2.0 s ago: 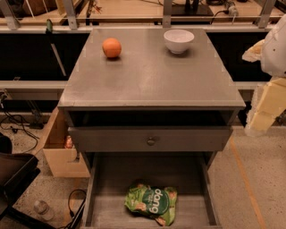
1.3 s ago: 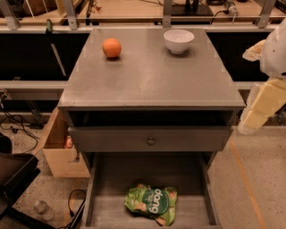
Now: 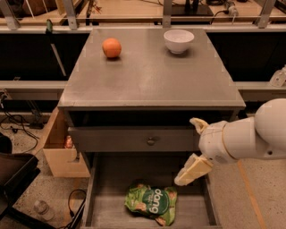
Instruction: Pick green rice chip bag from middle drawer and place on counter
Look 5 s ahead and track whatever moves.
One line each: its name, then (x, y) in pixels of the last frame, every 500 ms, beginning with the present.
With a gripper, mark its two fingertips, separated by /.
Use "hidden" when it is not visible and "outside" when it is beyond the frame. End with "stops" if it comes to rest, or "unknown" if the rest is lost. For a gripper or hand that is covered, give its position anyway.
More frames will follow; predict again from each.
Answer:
robot gripper with tan fingers: (191, 120)/(178, 182) (184, 136)/(169, 195) (176, 151)/(160, 209) (168, 163)/(152, 218) (160, 168)/(145, 221) (152, 173)/(138, 223) (145, 172)/(132, 219) (146, 172)/(131, 215) (145, 175)/(131, 216) (145, 180)/(132, 219) (144, 186)/(132, 217)

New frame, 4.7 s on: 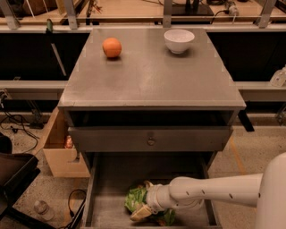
green rice chip bag: (152, 204) (151, 205) (151, 205) (150, 205) (150, 205) (158, 201) (172, 190) (183, 178) (190, 169) (197, 159) (201, 133)
robot gripper with tan fingers: (145, 182)/(132, 218) (143, 188)/(132, 217) (141, 190)/(132, 215) (141, 191)/(132, 214) (140, 191)/(134, 212) (149, 186)/(143, 205) (162, 173)/(154, 191) (172, 160)/(163, 178) (177, 150)/(168, 168) (181, 140)/(173, 159) (182, 116)/(175, 134)

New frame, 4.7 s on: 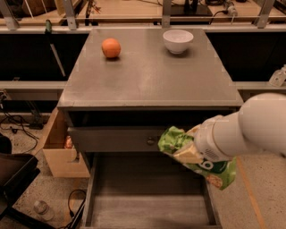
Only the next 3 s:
green rice chip bag: (199, 156) (202, 121) (204, 86) (204, 61) (200, 54) (195, 54) (186, 64)
robot gripper with tan fingers: (183, 136)/(175, 156) (182, 106)/(175, 123) (181, 75)/(175, 91) (180, 52)/(175, 67) (177, 46)/(171, 60) (175, 40)/(169, 56) (177, 36)/(168, 58)

